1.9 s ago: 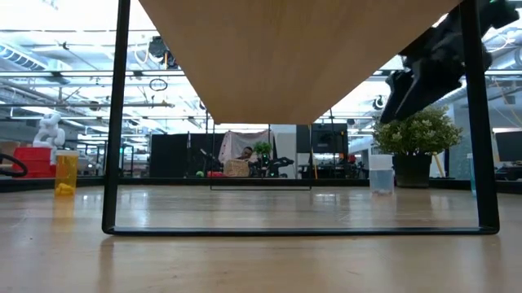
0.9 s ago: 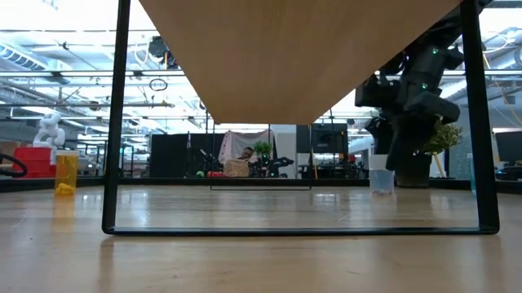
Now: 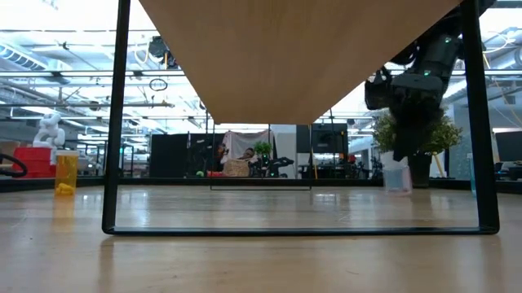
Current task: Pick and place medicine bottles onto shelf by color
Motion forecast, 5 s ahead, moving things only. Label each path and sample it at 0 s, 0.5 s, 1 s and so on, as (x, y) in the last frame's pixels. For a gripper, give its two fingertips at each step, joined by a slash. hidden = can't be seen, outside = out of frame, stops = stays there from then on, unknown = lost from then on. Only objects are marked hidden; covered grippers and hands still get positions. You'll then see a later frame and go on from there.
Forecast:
clear medicine bottle with white cap: (396, 173) (408, 172) (407, 173) (407, 174) (407, 175) (407, 175) (408, 175) (411, 174) (417, 161) (414, 120) (385, 65)
right gripper: (394, 158)/(397, 160) (405, 158)/(405, 160) (407, 151)/(414, 152) (409, 144)/(422, 143) (406, 144)/(427, 143) (397, 155)/(425, 156) (390, 164)/(424, 167) (395, 165)/(421, 165) (406, 150)/(421, 150) (407, 106)/(415, 106) (385, 54)/(392, 50)

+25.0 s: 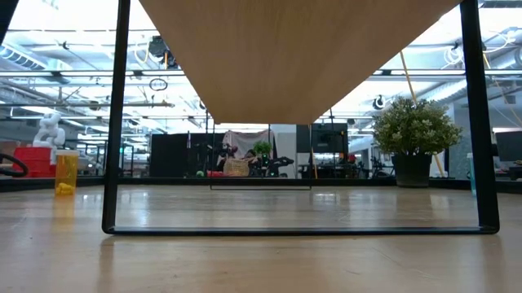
right gripper: outside outside outside outside outside outside (447, 28)/(471, 39) (475, 82)/(486, 83) (475, 99)/(486, 99) (475, 116)/(485, 114) (475, 129)/(484, 127)

